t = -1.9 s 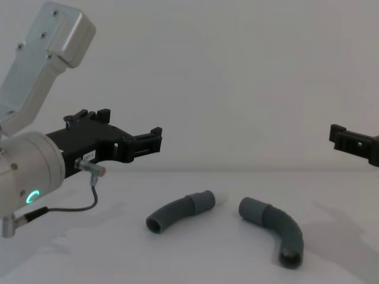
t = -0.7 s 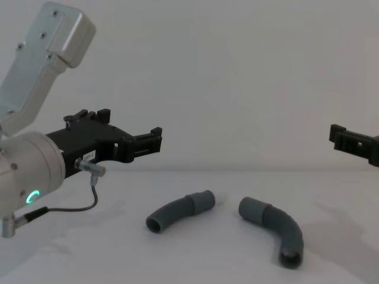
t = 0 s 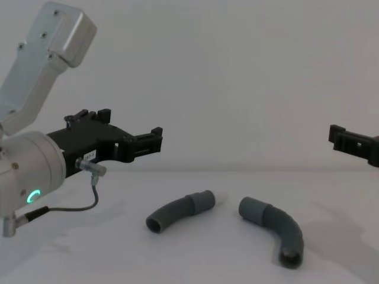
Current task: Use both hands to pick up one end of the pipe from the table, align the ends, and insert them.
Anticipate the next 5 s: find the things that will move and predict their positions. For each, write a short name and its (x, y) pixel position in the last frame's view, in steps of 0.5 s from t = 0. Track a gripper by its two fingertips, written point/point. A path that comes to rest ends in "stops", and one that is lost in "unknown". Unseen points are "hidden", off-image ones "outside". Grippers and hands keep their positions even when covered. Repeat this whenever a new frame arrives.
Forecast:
robot's left gripper: (109, 113)/(159, 133) (120, 115)/(168, 136) (136, 129)/(181, 149) (131, 156)/(174, 177) (144, 169)/(184, 190) (163, 178)/(202, 198) (163, 182)/(202, 202) (163, 189)/(201, 207) (167, 193)/(205, 211) (171, 196)/(202, 210) (178, 200)/(192, 206)
robot's right gripper: (331, 129)/outside (317, 134)/(368, 127) (297, 135)/(347, 128) (281, 148)/(330, 141) (268, 166)/(316, 158) (265, 186)/(311, 176) (259, 205)/(304, 192) (257, 215)/(302, 200) (258, 219)/(302, 205) (262, 219)/(296, 208) (273, 215)/(288, 211)

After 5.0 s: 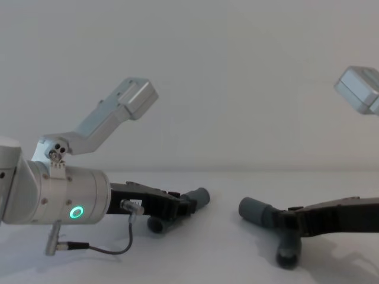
gray hose with white connector: (179, 208) (179, 208) (179, 208) (179, 208) (179, 208) (179, 208) (179, 208) (179, 208) (179, 208) (182, 193) (186, 163)
gray hose with wide socket: (275, 228) (279, 229) (281, 229) (278, 229) (277, 229) (277, 229) (278, 229) (281, 230) (282, 230) (294, 214) (319, 183)
robot's left gripper: (178, 200)/(192, 206) (179, 200)/(191, 206) (179, 200)/(191, 206) (179, 200)/(191, 206) (179, 200)/(191, 206) (179, 200)/(191, 206) (179, 200)/(191, 206) (179, 200)/(191, 206) (179, 200)/(191, 206) (182, 186)/(194, 193) (186, 150)/(197, 160)
robot's right gripper: (273, 215)/(288, 211) (281, 214)/(284, 213) (281, 214)/(284, 213) (271, 216)/(289, 211) (260, 221)/(298, 209) (257, 231)/(301, 215) (261, 232)/(296, 219) (272, 228)/(286, 223) (276, 227)/(284, 224) (286, 213)/(293, 210) (316, 178)/(323, 174)

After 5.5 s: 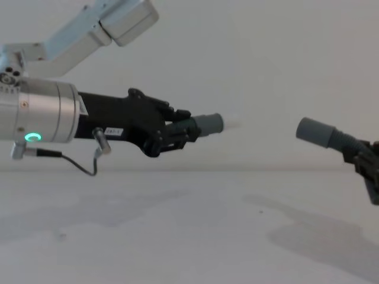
gray hose with white connector: (190, 130) (196, 126) (203, 123) (207, 121) (205, 123) stops
gray hose with wide socket: (345, 150) (342, 145) (339, 140) (338, 133) (339, 131) (337, 129) (329, 129) (323, 129) (318, 131) (314, 133) (311, 132)
robot's left gripper: (189, 118)/(197, 132) (194, 103)/(199, 120) (206, 106)/(211, 123) (209, 107)/(215, 125) (208, 111)/(213, 128) stops
robot's right gripper: (344, 149)/(351, 144) (360, 130)/(367, 123) (339, 140)/(346, 133) (335, 130)/(341, 122) (338, 128)/(343, 120) (334, 129)/(339, 121) (324, 129)/(329, 121) (319, 127)/(323, 119) (315, 131)/(319, 123) (309, 134)/(313, 125) (306, 133)/(310, 125)

